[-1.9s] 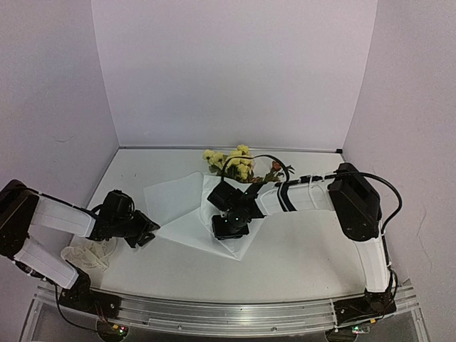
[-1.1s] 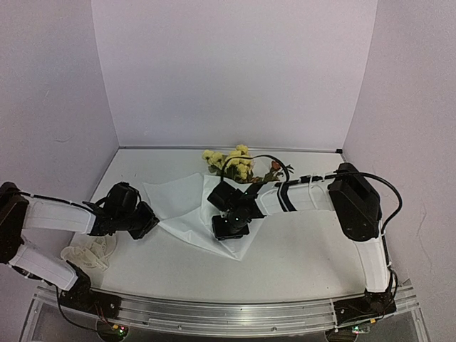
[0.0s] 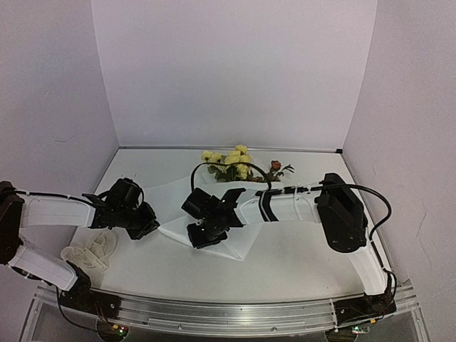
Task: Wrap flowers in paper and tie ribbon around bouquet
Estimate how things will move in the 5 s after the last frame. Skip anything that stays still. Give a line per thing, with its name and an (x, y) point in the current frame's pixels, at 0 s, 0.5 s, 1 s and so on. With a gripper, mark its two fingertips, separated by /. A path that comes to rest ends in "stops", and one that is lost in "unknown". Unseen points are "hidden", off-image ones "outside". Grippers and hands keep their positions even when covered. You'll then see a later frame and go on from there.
white wrapping paper: (209, 209) (210, 209) (211, 209) (219, 209) (232, 209) stops
left gripper: (160, 224)/(158, 227) (161, 220)/(160, 222) (164, 215)/(162, 217) (183, 214)/(182, 217) (210, 215)/(210, 218) (219, 215)/(218, 218) (221, 216)/(219, 219) (222, 218)/(221, 221) (223, 219)/(222, 223) stops
right gripper: (195, 247)/(192, 241) (195, 249)/(192, 242) (215, 244)/(212, 238) (228, 240)/(225, 234) (237, 235)/(235, 230) (232, 213)/(241, 218) (227, 203)/(239, 213) (223, 202)/(234, 212) (219, 200)/(228, 211) (216, 199)/(224, 210) (223, 198)/(236, 210)

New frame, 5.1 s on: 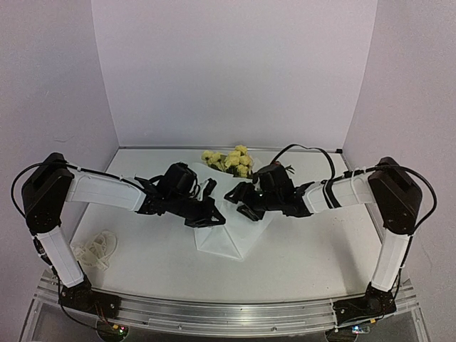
white wrapping paper: (232, 209) (233, 209) (234, 209) (235, 209) (236, 209) (239, 207) (243, 204) (240, 206) (238, 208) (239, 209) (245, 208)
left gripper: (226, 220)/(224, 224) (226, 220)/(224, 224) (214, 221)/(213, 225) (202, 223)/(200, 226) (196, 223)/(195, 226) (209, 218)/(208, 222) (211, 219)/(209, 223) (209, 223)/(207, 227) (206, 227)/(205, 230) (209, 227)/(208, 231) (223, 228)/(222, 232)
right gripper: (224, 197)/(237, 209) (211, 195)/(220, 205) (214, 194)/(221, 202) (218, 193)/(222, 198) (224, 194)/(226, 197) (237, 200)/(238, 203) (232, 234)/(234, 237) (227, 230)/(228, 233) (221, 226)/(222, 229) (231, 225)/(233, 229) (253, 238)/(256, 244)

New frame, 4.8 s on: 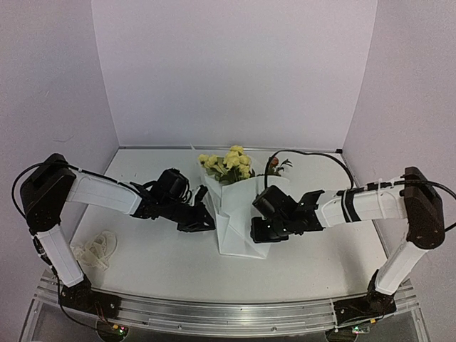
white wrapping paper: (242, 209) (250, 205) (252, 206) (252, 206) (252, 206) (251, 203) (252, 206) stops
left gripper: (215, 225)/(214, 229) (235, 233)/(233, 236) (238, 236)/(237, 240) (238, 237)/(237, 240) (237, 238)/(235, 241) (238, 236)/(236, 240) (243, 228)/(240, 231) (246, 238)/(244, 241) (246, 242)/(244, 245) stops
right gripper: (252, 235)/(254, 242) (256, 242)/(258, 248) (255, 228)/(259, 236) (241, 222)/(244, 230) (239, 224)/(241, 231) (242, 228)/(244, 235) (254, 239)/(255, 246) (254, 234)/(256, 243) (263, 232)/(266, 240) stops

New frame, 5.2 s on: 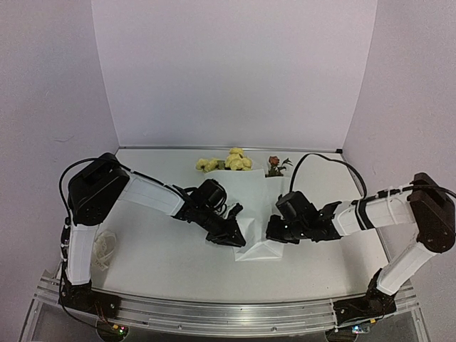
white wrapping paper: (253, 209) (257, 214) (258, 215) (255, 216) (254, 217) (254, 217) (253, 218) (244, 223) (241, 222) (237, 221) (232, 220)
yellow flower bunch: (234, 180) (236, 183) (237, 184) (235, 184) (235, 185) (236, 185) (235, 186) (227, 190) (224, 189) (221, 189) (219, 187)
red rose stem: (272, 182) (274, 183) (275, 184) (276, 186) (276, 187) (276, 188) (276, 188) (269, 192) (263, 192) (258, 192) (257, 193)
left gripper: (246, 242)/(244, 246) (239, 215)/(237, 219) (234, 204)/(231, 209) (216, 186)/(211, 192) (211, 176)/(204, 185) (210, 171)/(204, 183) (214, 179)/(210, 188) (204, 189)/(199, 193) (201, 183)/(197, 187) (198, 177)/(194, 182) (192, 163)/(184, 171)
right gripper: (266, 234)/(267, 238) (270, 242)/(270, 246) (270, 244)/(270, 248) (267, 246)/(267, 251) (265, 248)/(266, 253) (264, 249)/(265, 255) (263, 250)/(264, 255) (256, 254)/(258, 260) (250, 256)/(252, 263) (243, 259)/(246, 265) (235, 256)/(236, 262)

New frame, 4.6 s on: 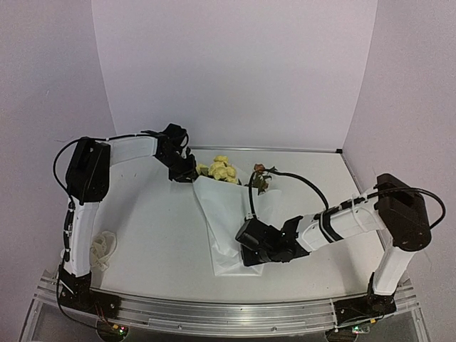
white wrapping paper: (237, 221) (231, 220) (227, 219) stops
left gripper: (198, 177)/(194, 181) (191, 161)/(182, 169) (189, 175)/(180, 184) (194, 238)/(193, 241) (195, 254)/(193, 257) (195, 255)/(194, 258) (195, 258)/(193, 261) stops
right gripper: (242, 259)/(245, 266) (234, 255)/(234, 261) (227, 253)/(226, 259) (223, 255)/(222, 261) (218, 244)/(219, 251) (200, 203)/(207, 213) (196, 182)/(203, 188) (198, 182)/(203, 186) (199, 183)/(203, 185) (200, 182)/(203, 185) (203, 180)/(206, 184)

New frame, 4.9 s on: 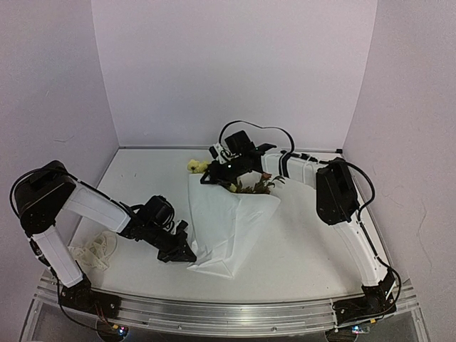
white wrapping paper: (227, 222) (228, 222) (230, 223) (233, 224) (234, 222) (234, 223) (237, 225) (240, 227) (243, 229) (246, 230) (240, 228)
yellow flower bunch: (216, 187) (217, 187) (218, 187) (221, 187) (224, 187) (225, 187) (227, 189) (229, 190) (229, 191) (229, 192) (224, 190)
red rose stem: (256, 197) (257, 196) (258, 195) (260, 195) (264, 197) hidden hidden (266, 199) (266, 198) (268, 198) (264, 195)
left gripper: (197, 258)/(195, 261) (199, 258)/(197, 262) (200, 259)/(199, 262) (201, 259)/(199, 262) (202, 259)/(200, 262) (203, 259)/(202, 263) (202, 260)/(200, 264) (200, 261)/(198, 264) (205, 222)/(199, 228) (211, 187)/(204, 195) (208, 193)/(205, 196)
right gripper: (200, 180)/(203, 184) (213, 180)/(216, 184) (225, 180)/(228, 183) (232, 180)/(235, 184) (236, 181)/(239, 184) (243, 199)/(247, 206) (243, 224)/(248, 230) (243, 250)/(248, 255) (248, 258)/(251, 263) (252, 259)/(254, 265) (248, 255)/(251, 261)

